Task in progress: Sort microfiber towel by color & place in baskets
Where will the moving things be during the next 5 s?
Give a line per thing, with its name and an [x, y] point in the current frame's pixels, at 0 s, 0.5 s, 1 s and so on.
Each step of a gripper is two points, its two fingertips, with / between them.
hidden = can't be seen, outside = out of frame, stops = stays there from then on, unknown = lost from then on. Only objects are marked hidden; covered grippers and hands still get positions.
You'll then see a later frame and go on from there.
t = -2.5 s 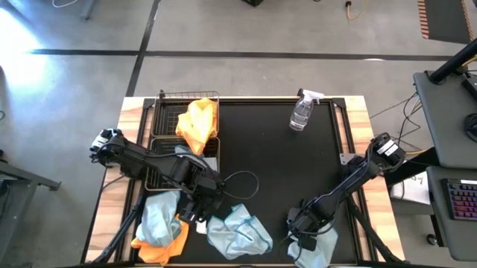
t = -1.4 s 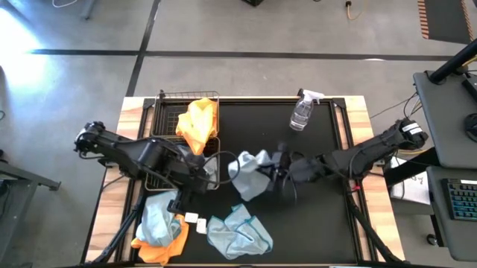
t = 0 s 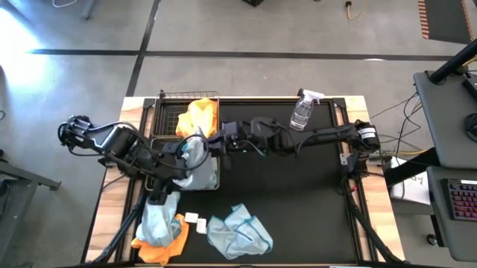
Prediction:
left gripper: [150, 203]/[161, 205] [144, 210]/[155, 211] [142, 212]/[153, 214] [142, 212]/[153, 214] [142, 212]/[153, 214] [142, 212]/[153, 214] [142, 213]/[153, 215] [144, 215]/[156, 217] stops
right gripper: [202, 143]/[203, 147] [203, 145]/[204, 150] [203, 145]/[204, 151] [201, 144]/[203, 153] [200, 143]/[202, 154] [202, 150]/[208, 164] [218, 172]/[227, 186] [237, 204]/[250, 216] [241, 218]/[255, 232] stops

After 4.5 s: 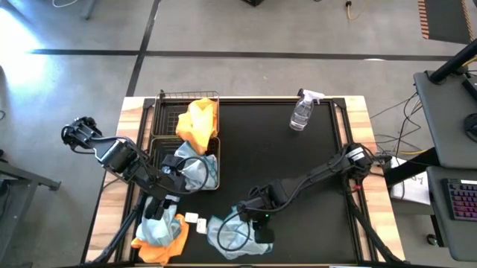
light blue microfiber towel: [238, 234] [238, 234] [238, 234] [239, 233] [242, 232] [242, 229] [238, 226] [218, 200] [201, 178] [195, 170] [192, 166]
left gripper: [146, 218]/[158, 220] [146, 218]/[158, 220] [139, 219]/[150, 222] [138, 218]/[148, 221] [138, 218]/[148, 221] [138, 218]/[149, 221] [139, 218]/[149, 221] [138, 218]/[149, 221] [137, 217]/[147, 220] [132, 216]/[142, 219] [130, 215]/[139, 219]
right gripper: [238, 217]/[252, 232] [238, 217]/[251, 232] [239, 222]/[252, 239] [243, 225]/[252, 239] [250, 229]/[253, 235] [251, 227]/[253, 231] [247, 222]/[249, 226] [231, 199]/[233, 204] [217, 178]/[218, 183] [206, 166]/[208, 170] [199, 156]/[202, 166]

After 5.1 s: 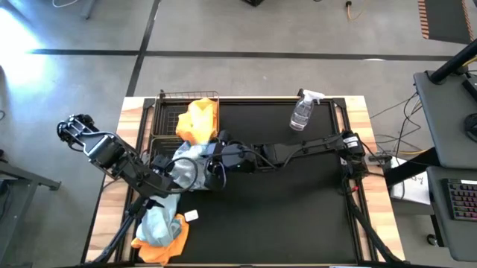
left gripper: [130, 215]/[139, 219] [131, 217]/[141, 221] [139, 224]/[150, 228] [146, 244]/[160, 246] [144, 244]/[159, 243] [143, 239]/[159, 230] [142, 234]/[157, 223] [144, 234]/[162, 222] [145, 234]/[167, 223] [146, 234]/[170, 223] [148, 235]/[170, 225]
right gripper: [199, 155]/[202, 167] [210, 167]/[215, 182] [226, 193]/[234, 209] [244, 219]/[253, 235] [250, 225]/[259, 240] stops

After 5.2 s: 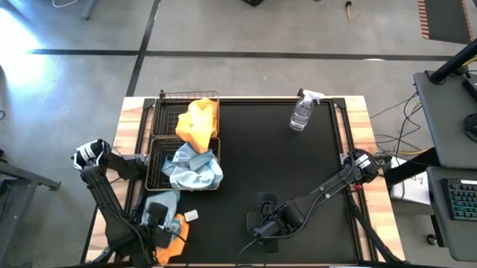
light blue microfiber towel: [160, 220] [160, 218] [160, 217] [161, 216] [162, 216] [175, 200] [188, 183] [200, 167] [195, 167] [190, 167] [188, 167]
left gripper: [148, 235]/[171, 226] [152, 234]/[168, 227] [155, 232]/[166, 227] [158, 230]/[163, 227] [158, 224]/[163, 221] [164, 204]/[167, 200] [170, 183]/[172, 179] [177, 163]/[176, 158] [172, 163]/[171, 157] [167, 164]/[166, 156] [163, 175]/[164, 159]

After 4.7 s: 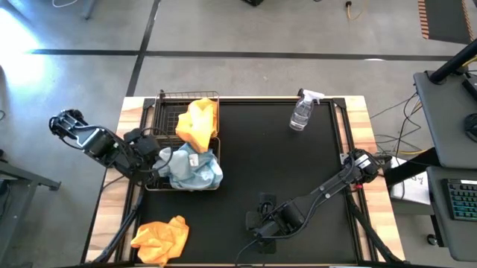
orange microfiber towel: [161, 240] [161, 240] [161, 240] [161, 240] [161, 240] [161, 240] [161, 240] [160, 239] [161, 226] [163, 211] [182, 190]
left gripper: [165, 164]/[164, 156] [161, 182]/[164, 162] [157, 214]/[169, 198] [153, 246]/[174, 234] [153, 245]/[176, 232] [155, 246]/[176, 233] [158, 244]/[172, 235] [161, 241]/[168, 236] [161, 227]/[167, 223] [161, 210]/[166, 207] [180, 190]/[180, 185]

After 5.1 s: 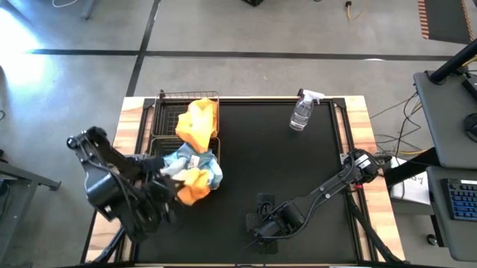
orange microfiber towel: [187, 186] [186, 143] [166, 100] [175, 106] [183, 113] [190, 118] stops
left gripper: [185, 185]/[183, 180] [180, 143]/[180, 138] [170, 104]/[172, 100] [176, 116]/[182, 111] [182, 128]/[192, 122] [186, 144]/[200, 140] [168, 199]/[183, 198] [158, 216]/[171, 211] [153, 227]/[166, 223] stops
right gripper: [252, 224]/[261, 239] [252, 224]/[261, 239] [252, 224]/[261, 239] [252, 224]/[261, 239] [252, 224]/[261, 239] [252, 224]/[261, 239] [250, 226]/[259, 241] [247, 226]/[256, 240] [245, 227]/[254, 240] [263, 216]/[272, 229] [277, 208]/[287, 220]

